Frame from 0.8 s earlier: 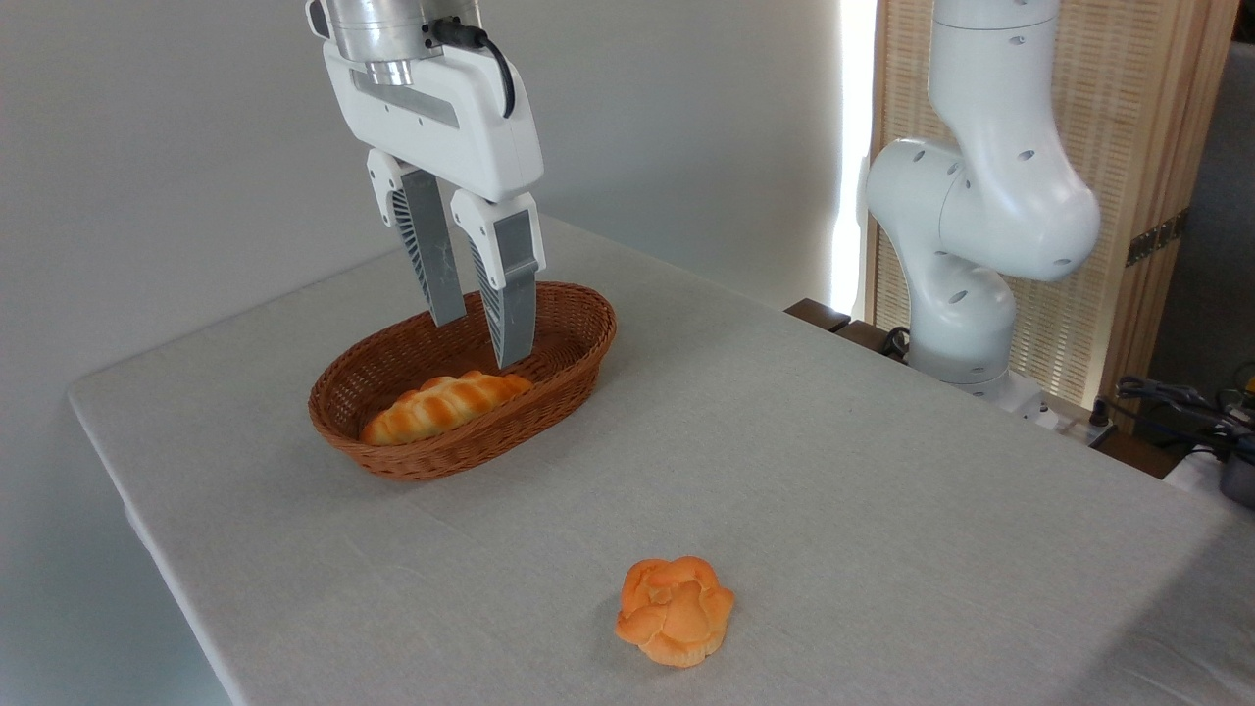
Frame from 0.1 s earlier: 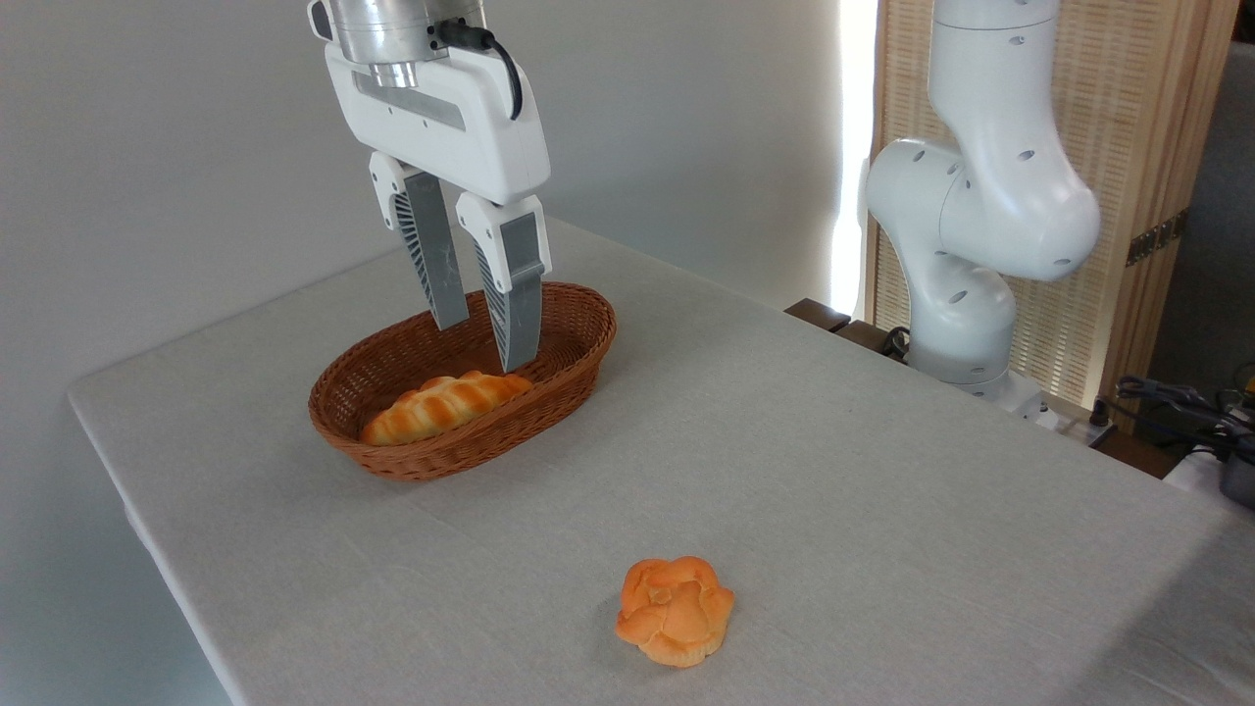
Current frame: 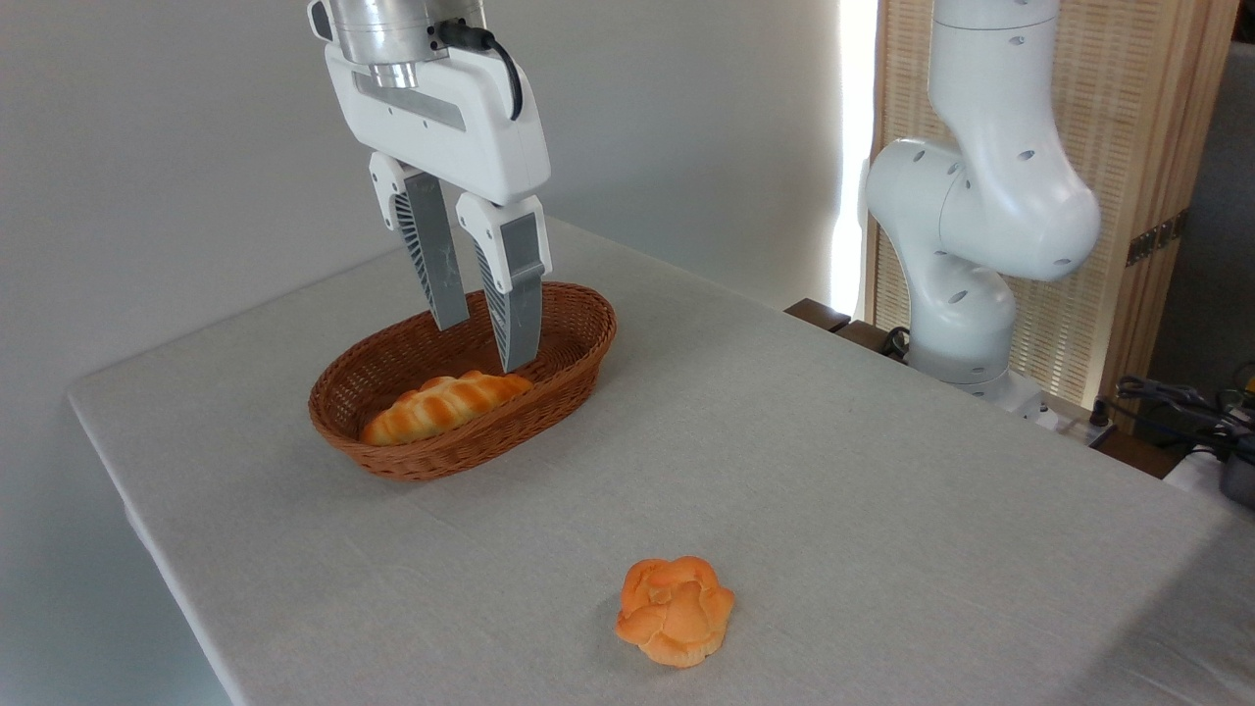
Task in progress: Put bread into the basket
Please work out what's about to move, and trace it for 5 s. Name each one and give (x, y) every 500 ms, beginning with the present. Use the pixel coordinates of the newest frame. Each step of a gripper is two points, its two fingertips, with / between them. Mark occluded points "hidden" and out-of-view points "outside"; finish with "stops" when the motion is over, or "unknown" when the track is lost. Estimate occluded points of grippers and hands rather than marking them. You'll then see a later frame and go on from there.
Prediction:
round orange bread roll: (675, 610) (675, 610) (675, 610) (675, 610) (675, 610) (675, 610) (672, 611) (628, 541) (528, 373) (512, 298) (528, 325)
robot gripper: (455, 324)/(522, 367) (473, 404)/(548, 452) (504, 477)/(585, 529) (582, 521)/(667, 576) (632, 555)/(717, 611) (639, 575)/(719, 628) (648, 584)/(713, 627) (614, 514)/(662, 545) (525, 350)/(551, 375) (511, 280)/(527, 303) (518, 287)/(540, 316)

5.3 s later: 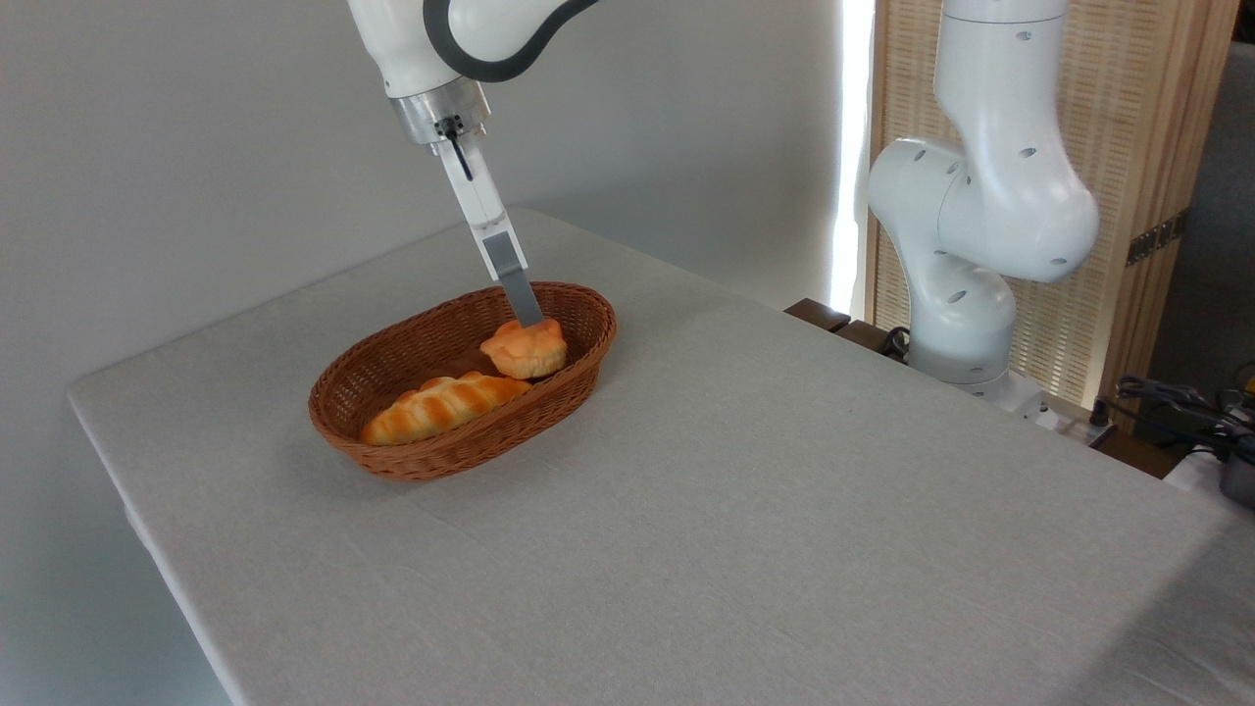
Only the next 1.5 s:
robot gripper: (506, 290)/(533, 324) (467, 287)/(489, 323) (432, 312)/(484, 357) (449, 306)/(514, 349)

